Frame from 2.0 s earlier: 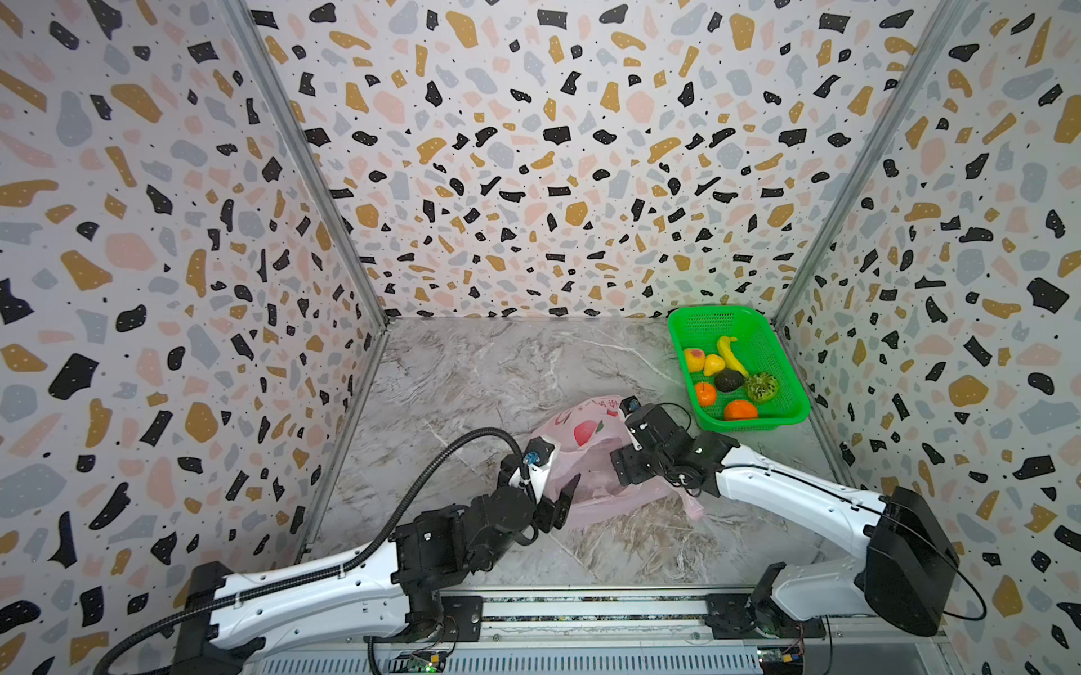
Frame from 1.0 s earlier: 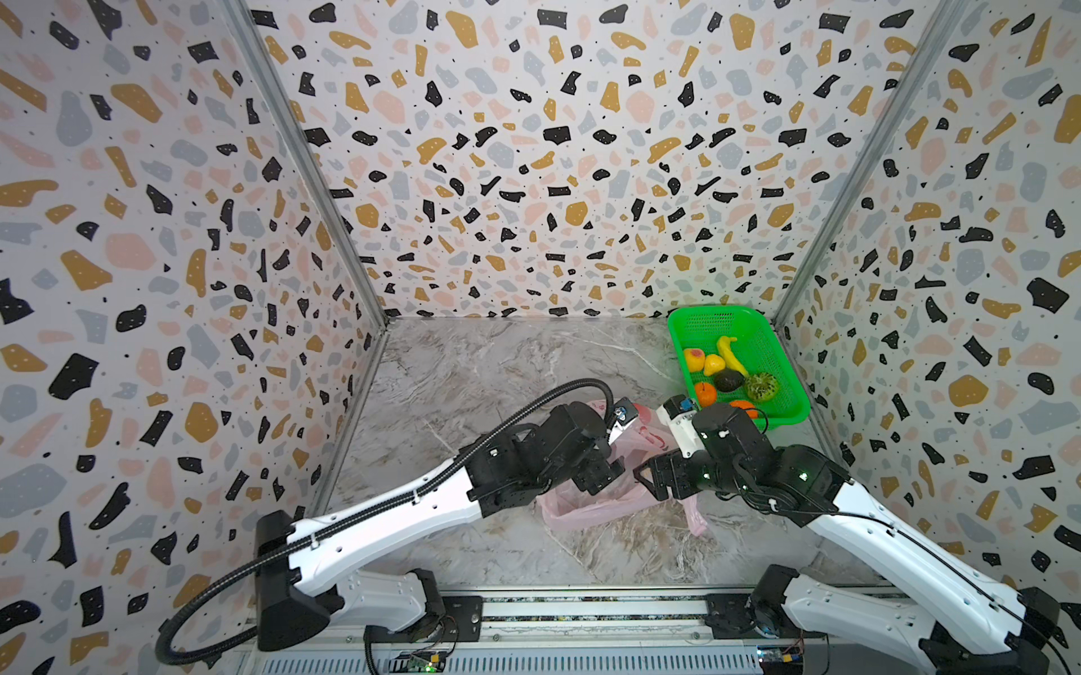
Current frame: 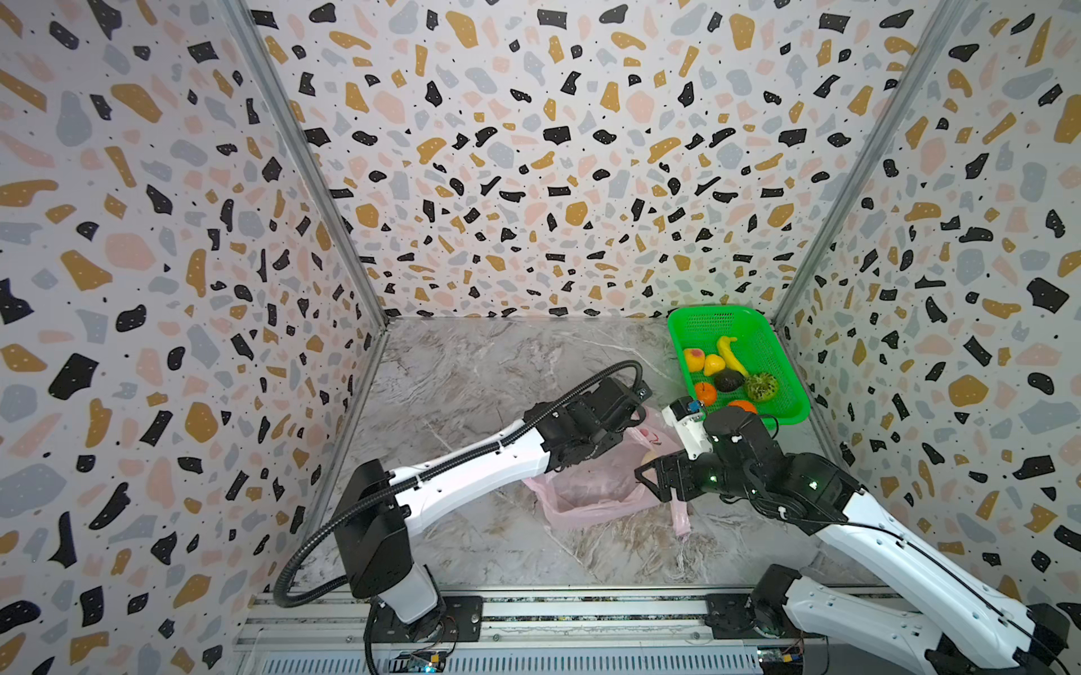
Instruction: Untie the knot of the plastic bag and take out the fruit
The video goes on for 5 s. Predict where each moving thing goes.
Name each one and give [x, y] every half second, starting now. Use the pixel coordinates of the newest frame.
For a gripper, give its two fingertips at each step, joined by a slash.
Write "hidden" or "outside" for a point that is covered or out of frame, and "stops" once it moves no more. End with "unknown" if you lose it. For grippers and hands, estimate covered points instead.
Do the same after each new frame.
pink plastic bag: [605, 467] [597, 477] [588, 475] [578, 452] [578, 464] [566, 466] [576, 466] [579, 468] stops
left gripper: [644, 422]/[637, 415] [622, 416]/[615, 411] [600, 432]/[593, 427] [579, 451]/[573, 445] [583, 444]/[576, 439] [583, 451]/[576, 445] [588, 445]/[581, 440] [583, 438]/[576, 434] [578, 431]/[571, 428] [584, 434]/[578, 430] [586, 447]/[579, 442]
right gripper: [655, 496]/[635, 471] [631, 507]/[608, 483] [617, 502]/[602, 479] [620, 471]/[615, 451] [613, 483]/[598, 466] [613, 506]/[591, 481] [596, 532]/[579, 505] [600, 525]/[588, 498] [603, 519]/[598, 492] [596, 510]/[589, 486] [589, 491]/[581, 472]

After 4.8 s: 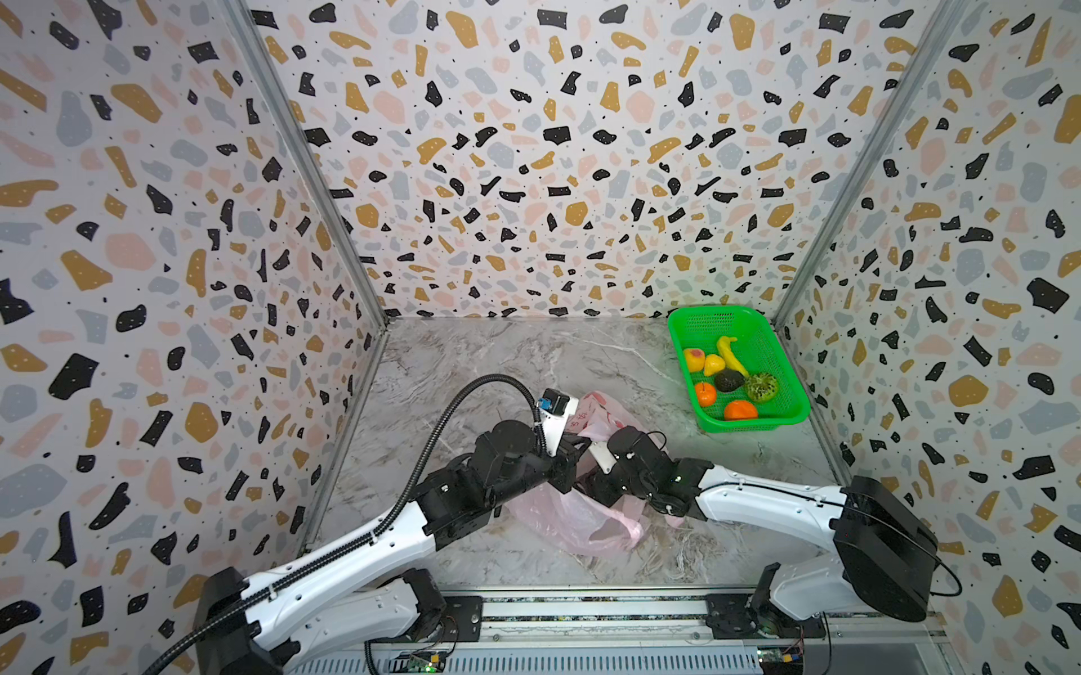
round beige fruit: hidden hidden hidden hidden hidden hidden hidden [584, 457] [584, 483] [584, 496] [585, 465]
left gripper: [589, 442]/[583, 437] [581, 455]/[574, 450] [580, 463]/[574, 459] [590, 472]/[584, 468] [592, 475]/[585, 470] [577, 468]/[570, 465] [561, 462]/[554, 459] [551, 458]/[544, 455] stops
right gripper: [588, 498]/[578, 479] [591, 482]/[585, 462] [591, 467]/[587, 447] [585, 454]/[579, 433] [581, 446]/[574, 426] [582, 452]/[575, 429] [581, 462]/[579, 435] [579, 476]/[580, 448] [578, 499]/[577, 472] [577, 510]/[575, 484] [578, 481]/[584, 455]

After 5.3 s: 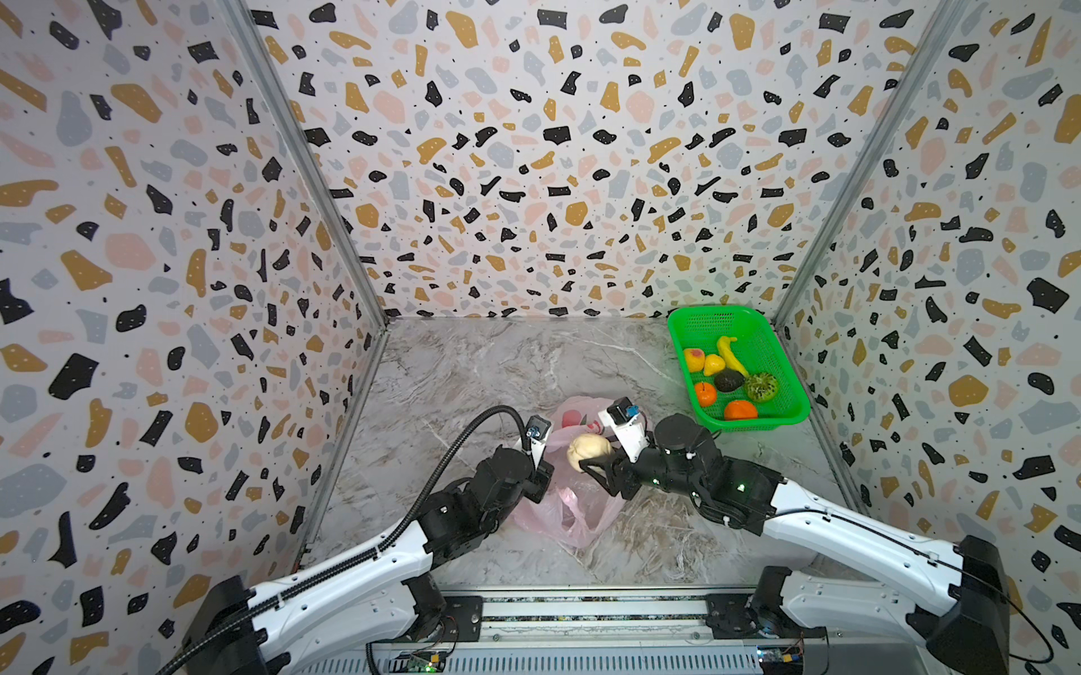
pink plastic bag: [574, 469] [579, 461] [579, 449] [575, 441] [568, 431] [562, 422] [560, 424] stops
round beige fruit: [588, 452] [632, 411] hidden hidden [722, 381] [728, 386] hidden hidden [728, 386] stops
left gripper: [552, 464]/[546, 461] [550, 457]/[543, 454] [549, 448]/[542, 445] [549, 441]/[542, 437] [548, 431]/[541, 428] [552, 414]/[539, 411] [529, 400]/[479, 397] [486, 415]/[425, 420] [461, 425]/[405, 435] [455, 426]/[404, 438] [452, 423]/[398, 435]
right gripper: [581, 467]/[589, 442] [622, 422]/[639, 402] [669, 397]/[683, 378] [706, 385]/[713, 362] [712, 379]/[720, 357] [716, 378]/[723, 355] [693, 402]/[694, 378] [684, 429]/[678, 403] [694, 436]/[688, 407] [703, 443]/[700, 412] [705, 444]/[702, 414]

